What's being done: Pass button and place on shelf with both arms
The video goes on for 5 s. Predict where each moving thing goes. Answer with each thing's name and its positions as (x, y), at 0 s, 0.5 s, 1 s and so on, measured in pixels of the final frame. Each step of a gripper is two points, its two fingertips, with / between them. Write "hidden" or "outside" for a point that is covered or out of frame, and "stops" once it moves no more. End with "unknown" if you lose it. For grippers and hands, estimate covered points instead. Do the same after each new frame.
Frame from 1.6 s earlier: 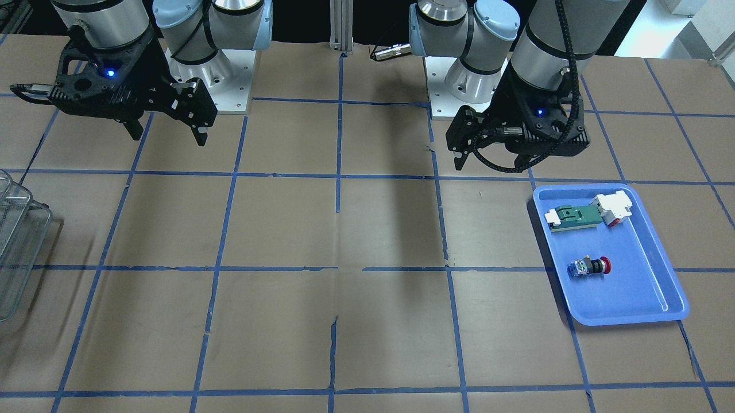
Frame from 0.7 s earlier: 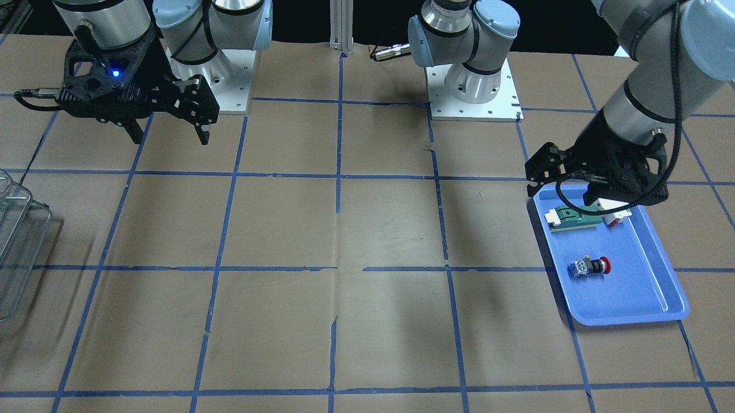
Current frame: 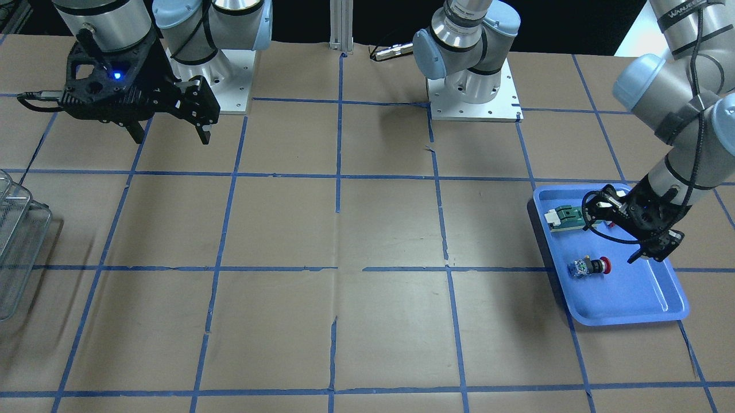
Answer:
red push button with blue body: (589, 266) (589, 266) (588, 267) (585, 269) (551, 268) (460, 257) (350, 234) (286, 212) (228, 190) (223, 169) (219, 151)
robot's left gripper: (626, 260)/(586, 230) (613, 278)/(587, 243) (599, 284)/(582, 256) (599, 275)/(590, 261) (571, 275)/(564, 260) (468, 271)/(464, 253) (343, 247)/(341, 228) (267, 223)/(267, 204) (238, 206)/(240, 188) (229, 179)/(232, 161) (231, 168)/(233, 151)
robot's right gripper: (205, 140)/(144, 139) (205, 141)/(144, 139) (205, 142)/(145, 140) (204, 143)/(144, 140) (203, 143)/(143, 141) (182, 141)/(119, 152) (158, 131)/(107, 172) (181, 121)/(150, 172) (199, 130)/(171, 180) (210, 140)/(185, 191) (217, 130)/(195, 179)

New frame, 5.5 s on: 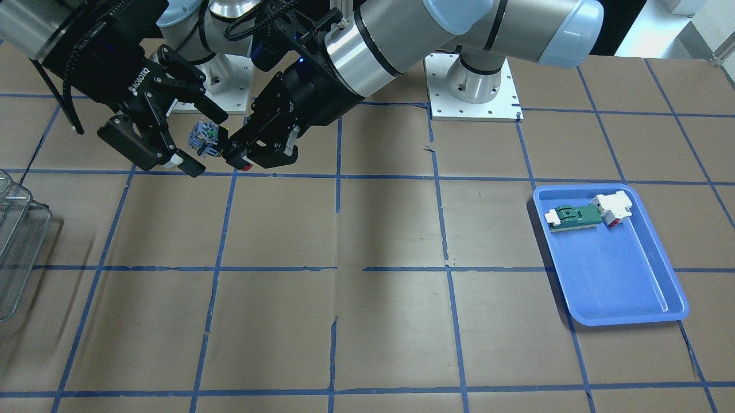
red push button with blue body: (217, 149) (219, 146) (221, 146) (224, 148) (108, 208) (34, 247) hidden hidden hidden hidden hidden
robot's left gripper: (230, 164)/(232, 146) (230, 163)/(232, 145) (230, 165)/(234, 138) (247, 170)/(250, 122) (349, 195)/(330, 145) (444, 193)/(409, 150) (490, 197)/(443, 163) (528, 186)/(470, 171) (519, 174)/(462, 171) (508, 159)/(454, 158) (512, 160)/(458, 160)
robot's right gripper: (224, 122)/(202, 171) (227, 119)/(207, 163) (227, 133)/(216, 158) (225, 137)/(215, 160) (158, 186)/(142, 210) outside outside outside outside outside (87, 144)/(20, 165)

